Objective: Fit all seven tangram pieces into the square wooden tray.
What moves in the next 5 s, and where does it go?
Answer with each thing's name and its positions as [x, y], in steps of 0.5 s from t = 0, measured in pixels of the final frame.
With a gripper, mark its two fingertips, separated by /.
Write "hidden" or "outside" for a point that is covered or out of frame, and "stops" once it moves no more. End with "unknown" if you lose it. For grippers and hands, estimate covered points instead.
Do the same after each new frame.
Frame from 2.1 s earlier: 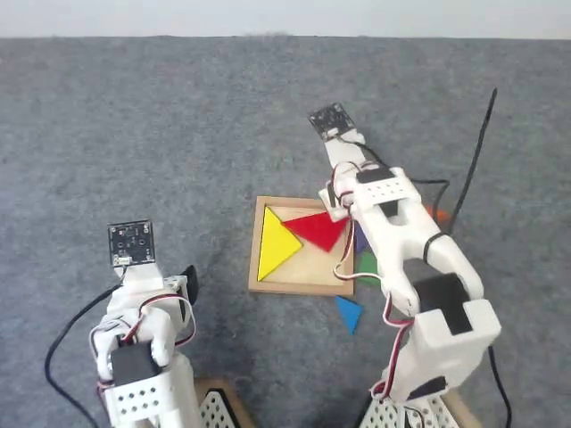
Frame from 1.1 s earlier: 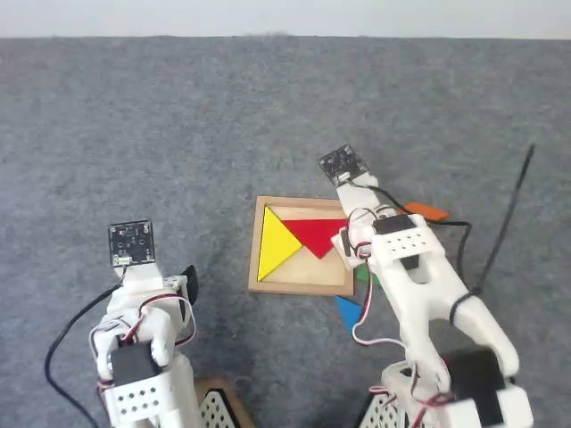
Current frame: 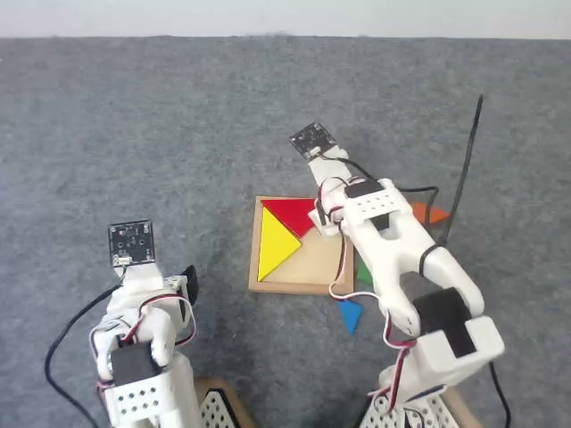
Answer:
right gripper: [333, 226]/[343, 221] [334, 207]/[344, 202] [302, 204]/[310, 198] [324, 209]/[334, 203] [381, 209]/[392, 206] [410, 211]/[424, 205] [413, 224]/[431, 208] [411, 224]/[432, 211] [409, 221]/[434, 213] [407, 218]/[435, 216] [441, 225]/[467, 226]

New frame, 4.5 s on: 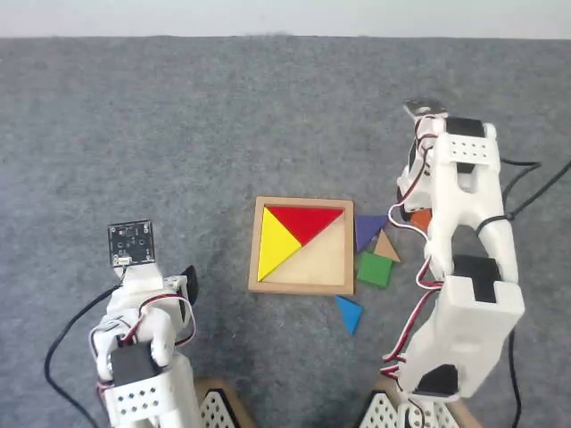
orange parallelogram: [426, 219] hidden hidden [492, 251] hidden hidden hidden [463, 235] [460, 237] [449, 226] [369, 236]
right gripper: [407, 218]/[435, 216] [441, 225]/[467, 226] [475, 232]/[499, 237] [454, 224]/[489, 229] [474, 228]/[508, 237] [477, 237]/[507, 246] [465, 235]/[495, 244] [447, 226]/[479, 234] [445, 235]/[471, 239] [439, 223]/[460, 226] [360, 236]/[381, 234]

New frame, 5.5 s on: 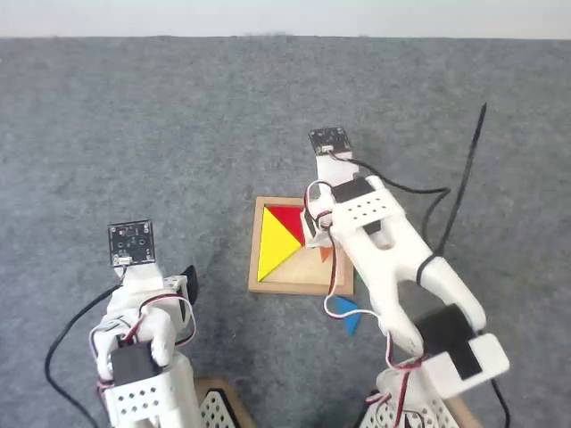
right gripper: [321, 241]/[342, 238] [323, 241]/[344, 238] [320, 245]/[343, 241] [321, 251]/[346, 245] [346, 255]/[369, 248] [371, 259]/[393, 251] [383, 259]/[404, 250] [381, 254]/[402, 245] [376, 252]/[398, 243] [377, 247]/[397, 242] [379, 243]/[396, 241]

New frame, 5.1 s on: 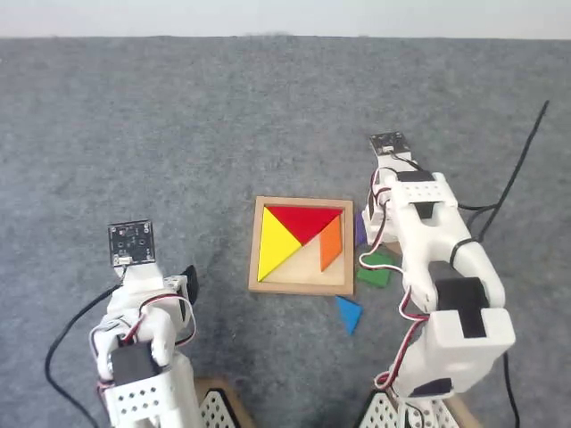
small tan triangle: [389, 243] hidden hidden hidden [311, 253] stops
right gripper: [379, 243]/[396, 241] [353, 243]/[370, 241] [326, 244]/[343, 242] [300, 244]/[317, 243] [299, 241]/[321, 238] [422, 248]/[445, 244] [387, 260]/[412, 255] [363, 265]/[393, 260] [359, 269]/[389, 264] [357, 270]/[386, 264] [349, 259]/[375, 247]

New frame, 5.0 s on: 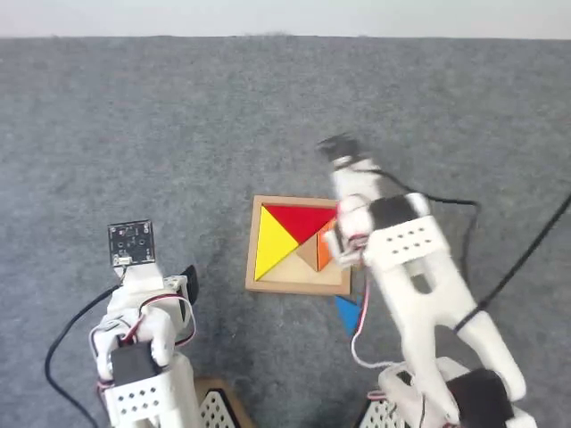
right gripper: [349, 259]/[375, 247] [303, 281]/[319, 258] [293, 280]/[306, 255] [290, 280]/[307, 255] [287, 280]/[303, 256] [297, 268]/[311, 250] [306, 256]/[318, 244] [323, 241]/[333, 233] [321, 239]/[331, 232] [314, 254]/[324, 246] [314, 272]/[323, 265]

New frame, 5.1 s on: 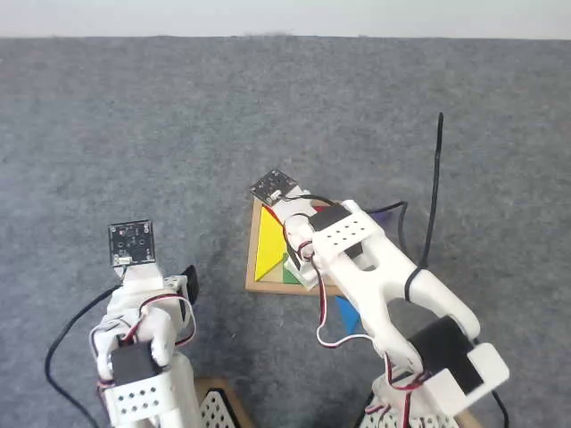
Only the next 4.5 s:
green square: [299, 268] [299, 266] hidden hidden hidden hidden [304, 246] [292, 258] [295, 262] [299, 264]
right gripper: [314, 276]/[323, 268] [314, 264]/[322, 257] [300, 271]/[309, 263] [299, 276]/[308, 268] [305, 263]/[314, 256] [313, 250]/[322, 243] [320, 246]/[329, 239] [310, 264]/[319, 257] [300, 260]/[309, 253] [311, 252]/[320, 245]

